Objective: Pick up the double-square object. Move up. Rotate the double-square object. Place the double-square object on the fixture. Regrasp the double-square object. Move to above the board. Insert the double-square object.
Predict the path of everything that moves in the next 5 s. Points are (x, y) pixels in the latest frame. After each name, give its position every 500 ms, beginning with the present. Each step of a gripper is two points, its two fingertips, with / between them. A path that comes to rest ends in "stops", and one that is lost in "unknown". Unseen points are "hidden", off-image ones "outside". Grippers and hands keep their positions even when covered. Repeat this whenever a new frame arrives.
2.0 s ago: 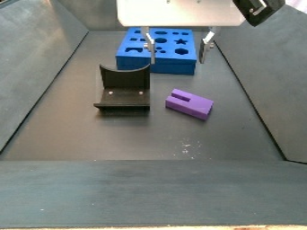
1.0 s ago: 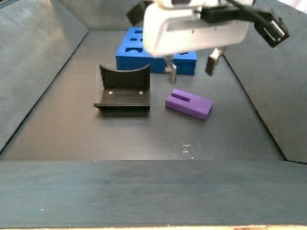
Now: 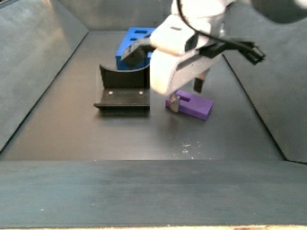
purple slotted double-square block: (189, 104) (190, 105) (187, 104) (185, 103) (184, 98) (195, 91) (213, 91) (212, 90) (211, 90) (209, 91) (205, 90)
gripper: (176, 109)/(195, 93) (180, 107)/(188, 100) (177, 106)/(185, 98) (175, 104)/(183, 97) (174, 98)/(183, 91) (181, 86)/(189, 79) (202, 92)/(210, 85) (199, 90)/(212, 85) (197, 89)/(213, 87) (197, 87)/(214, 88) (197, 85)/(214, 90)

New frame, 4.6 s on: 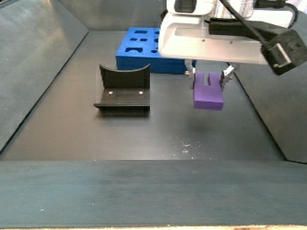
purple slotted double-square block: (208, 91) (204, 90) (201, 89) (201, 88) (201, 87) (201, 86) (201, 85) (202, 84) (205, 83) (208, 84) (203, 98)
gripper: (197, 87)/(214, 89) (197, 85)/(214, 90) (199, 84)/(212, 92) (201, 83)/(210, 92) (204, 83)/(207, 93) (206, 83)/(204, 92) (209, 84)/(201, 91) (211, 85)/(199, 90) (213, 87)/(197, 89) (214, 90)/(197, 90) (210, 103)/(195, 104)

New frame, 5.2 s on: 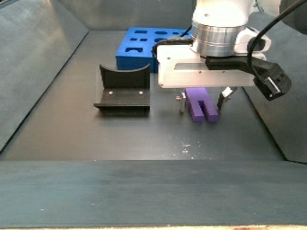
gripper: (215, 107)/(187, 108) (220, 98)/(185, 99) (225, 81)/(187, 82) (224, 75)/(191, 82) (220, 74)/(195, 87) (214, 71)/(201, 89) (207, 70)/(208, 91) (201, 70)/(216, 91) (195, 71)/(222, 90) (191, 73)/(226, 87) (189, 76)/(228, 84)

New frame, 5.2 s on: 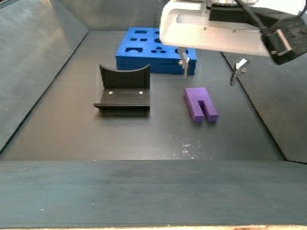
purple slotted double-square block: (201, 104) (201, 104) (201, 104) (201, 104) (203, 100) (205, 90) (209, 72) (215, 52) (212, 28) (193, 9) (175, 1)
gripper: (188, 78)/(228, 82) (188, 80)/(227, 80) (187, 93)/(224, 93) (185, 105)/(220, 105) (193, 107)/(208, 108) (196, 93)/(212, 93) (198, 77)/(216, 77) (203, 55)/(222, 55) (202, 30)/(222, 31) (180, 12)/(199, 14) (161, 2)/(180, 6)

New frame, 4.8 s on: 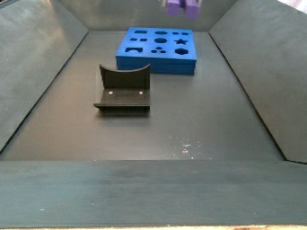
purple slotted double-square block: (182, 2) (165, 0) (152, 13) (140, 19) (129, 23) (123, 38) (124, 61) (124, 71) (124, 80) stops
gripper: (169, 6)/(188, 9) outside/(170, 3) (141, 21)/(160, 23) (130, 30)/(150, 29) (117, 29)/(137, 29) (115, 47)/(133, 47) (116, 74)/(132, 73) (109, 90)/(138, 89) (102, 75)/(139, 74) (97, 52)/(138, 50) (97, 24)/(138, 22)

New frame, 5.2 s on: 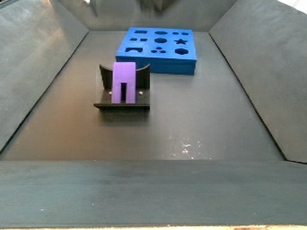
gripper: (99, 9)/(140, 6) (100, 9)/(140, 5) (100, 11)/(140, 6) (100, 9)/(142, 6) (100, 7)/(143, 5) (100, 6)/(143, 3) (105, 30)/(146, 27) (108, 57)/(146, 54) (110, 75)/(145, 72) (109, 78)/(143, 76) (117, 71)/(133, 69)

